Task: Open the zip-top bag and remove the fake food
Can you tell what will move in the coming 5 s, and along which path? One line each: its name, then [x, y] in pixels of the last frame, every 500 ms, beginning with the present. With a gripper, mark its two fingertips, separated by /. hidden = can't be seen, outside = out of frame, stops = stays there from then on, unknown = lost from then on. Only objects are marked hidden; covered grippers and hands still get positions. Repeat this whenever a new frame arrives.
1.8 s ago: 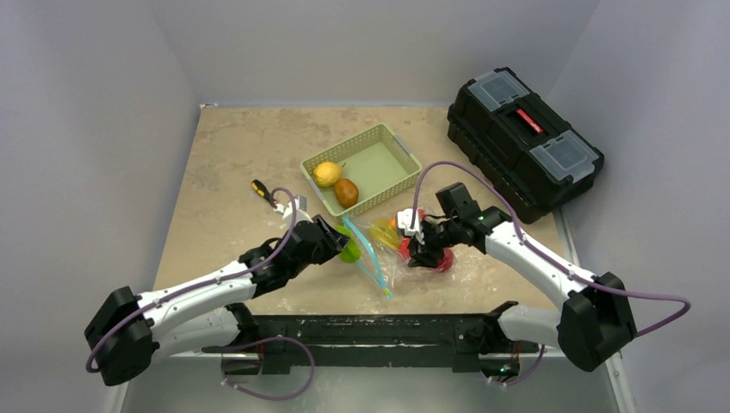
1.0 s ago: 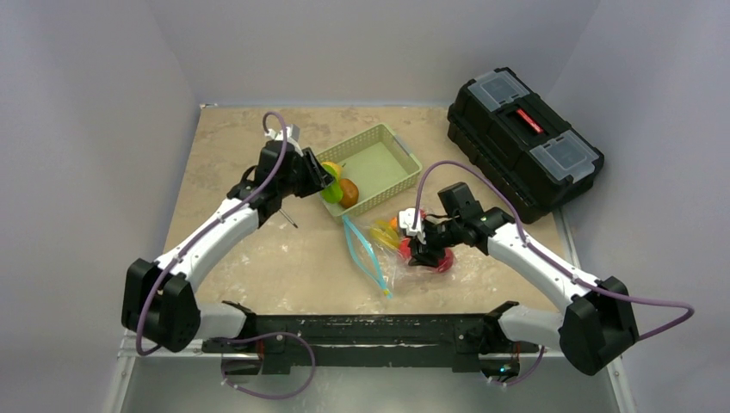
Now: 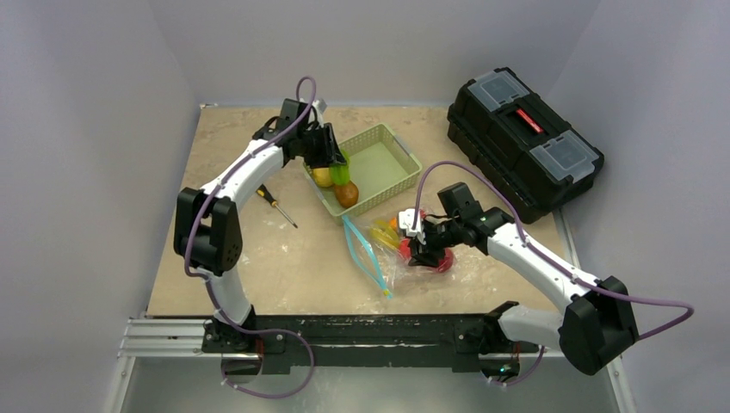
green fake starfruit: [340, 169] [360, 152] [368, 148] stops
robot's left gripper: [335, 164]/[344, 162] [329, 164]/[351, 158] [309, 156]/[337, 154] [287, 193]/[316, 191] [305, 230]/[327, 231] [325, 250]/[345, 254] [329, 250]/[349, 254] stops
robot's right gripper: [409, 263]/[407, 247] [409, 263]/[407, 247] [409, 262]/[408, 245] [412, 257]/[409, 235] [413, 253]/[410, 230] stops

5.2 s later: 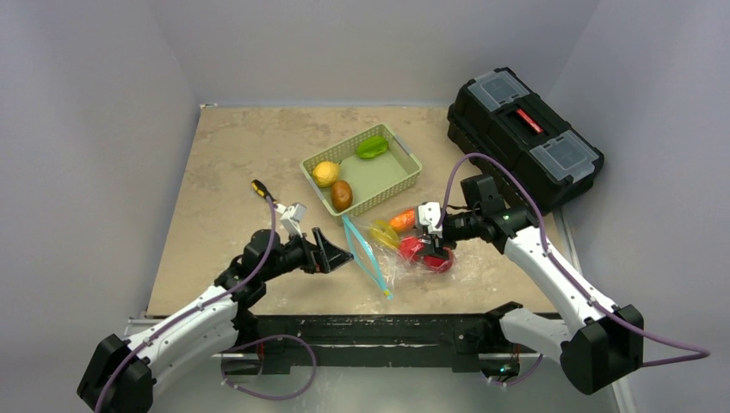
robot's left gripper: [334, 253]/[352, 255] [335, 253]/[353, 254] [334, 254]/[352, 255] [335, 254]/[352, 255] [335, 254]/[352, 255] [339, 253]/[354, 253] [347, 263]/[359, 260] [350, 258]/[358, 256] stops
robot's right gripper: [415, 252]/[413, 228] [415, 252]/[413, 228] [415, 252]/[413, 228] [415, 252]/[413, 228] [416, 253]/[413, 228] [415, 254]/[413, 230] [404, 247]/[402, 226] [401, 241]/[400, 219] stops

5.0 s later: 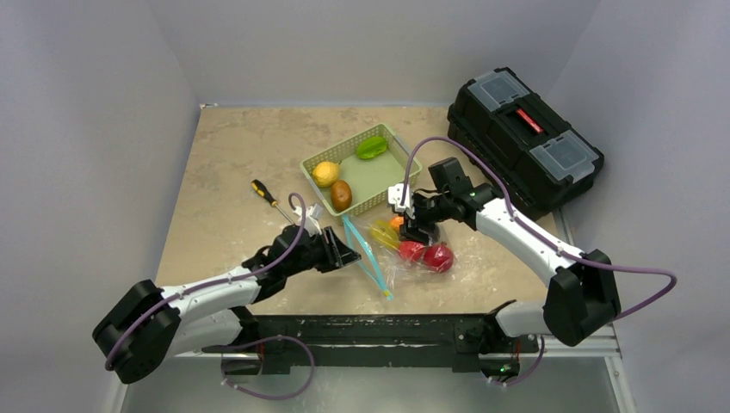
yellow fake starfruit: [386, 236] [386, 236] [386, 236] [386, 236] [381, 241] [375, 246] [369, 249] [357, 253] [342, 261] [329, 259] [322, 238]
bright red fake fruit: [412, 250] [412, 250] [412, 250] [412, 248] [409, 253] [406, 260] stops
dark red fake apple: [439, 258] [439, 258] [439, 258] [438, 258] [435, 264] [431, 272] stops
orange fake carrot: [405, 220] [405, 220] [405, 220] [411, 219] [414, 223] [415, 229] stops
dark fake plum: [429, 232] [429, 232] [429, 232] [430, 232] [428, 239] [426, 247] stops
robot's left gripper: [353, 257]/[359, 255] [360, 252]/[365, 250] [365, 247]/[372, 243] [367, 238]/[380, 229] [368, 235]/[379, 229] [366, 240]/[383, 231] [365, 241]/[378, 235] [353, 243]/[367, 239] [336, 249]/[350, 248] [318, 248]/[334, 247] [312, 227]/[328, 225]
robot's right gripper: [399, 238]/[399, 217] [398, 237]/[398, 216] [395, 225]/[396, 220] [392, 227]/[393, 223] [390, 230]/[391, 228] [385, 242]/[386, 240] [385, 244]/[385, 242] [387, 242]/[387, 241] stops

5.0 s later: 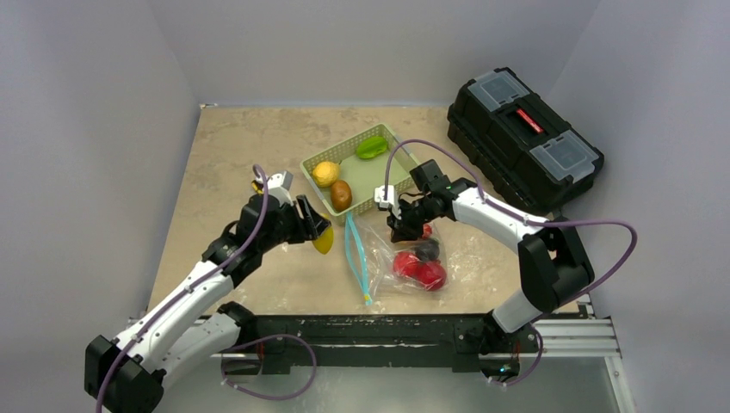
yellow fake starfruit: [322, 236] [322, 227] [322, 219] [323, 212] [324, 210] [325, 206] [331, 191] [342, 176] [362, 179] [378, 179] [378, 179]
robot's left gripper: [312, 224]/[328, 222] [313, 216]/[327, 214] [314, 207]/[328, 204] [316, 203]/[329, 199] [316, 200]/[329, 196] [317, 198]/[330, 194] [324, 180]/[337, 176] [333, 170]/[347, 164] [328, 167]/[352, 159] [298, 185]/[327, 183] [299, 217]/[323, 217]

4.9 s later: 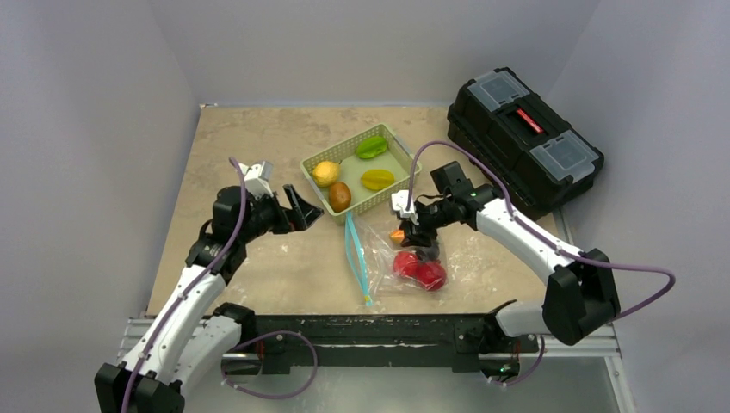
robot's left gripper: [296, 212]/[322, 210] [303, 235]/[325, 233] [308, 245]/[329, 244] [310, 249]/[330, 248] [313, 251]/[332, 252] [317, 257]/[337, 259] [320, 261]/[339, 263] [335, 261]/[343, 261] [357, 253]/[362, 254] [369, 259]/[376, 260] [375, 266]/[383, 267]
robot's right gripper: [401, 244]/[399, 230] [407, 246]/[404, 232] [408, 246]/[405, 231] [408, 246]/[405, 231] [409, 248]/[406, 233] [409, 248]/[406, 233] [410, 251]/[406, 236] [411, 253]/[407, 237] [414, 258]/[408, 237] [415, 266]/[410, 248] [413, 262]/[409, 247]

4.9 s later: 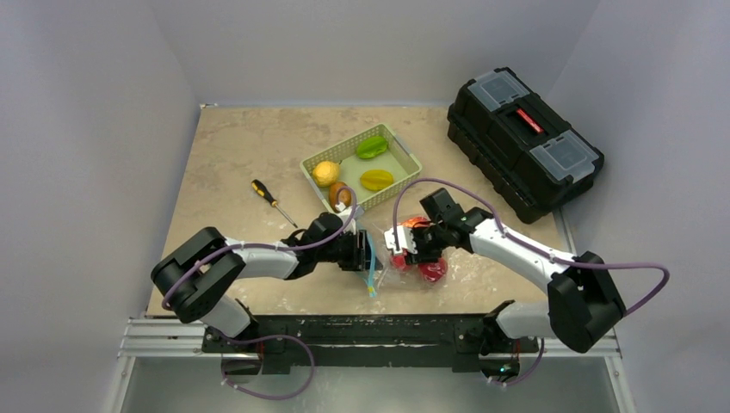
bright red fake fruit: [403, 259] [399, 256] [390, 252] [373, 250] [363, 246] [356, 248] [349, 249] [345, 254] [343, 251] [329, 227] [325, 185]
dark red fake apple: [432, 268] [433, 266] [429, 265] [423, 264] [414, 265] [410, 261] [409, 260] [416, 254] stops
orange fake carrot: [415, 225] [412, 225] [404, 226] [391, 234] [383, 234] [378, 234] [373, 235] [378, 230] stops
clear zip-top bag with blue seal: [403, 254] [404, 253] [400, 252] [394, 252] [389, 252] stops
robot's left gripper: [374, 266]/[382, 266] [379, 264]/[391, 265] [379, 266]/[395, 267] [379, 266]/[396, 267] [373, 262]/[387, 263] [365, 260]/[380, 262] [360, 261]/[373, 262] [348, 265]/[361, 266] [343, 268]/[357, 269] [323, 243]/[337, 244] [323, 201]/[340, 200]
robot's right gripper: [413, 260]/[409, 247] [410, 263]/[408, 252] [402, 259]/[402, 257] [390, 261]/[390, 258] [385, 259]/[385, 257] [385, 252]/[385, 251] [388, 248]/[388, 247] [394, 244]/[394, 243] stops

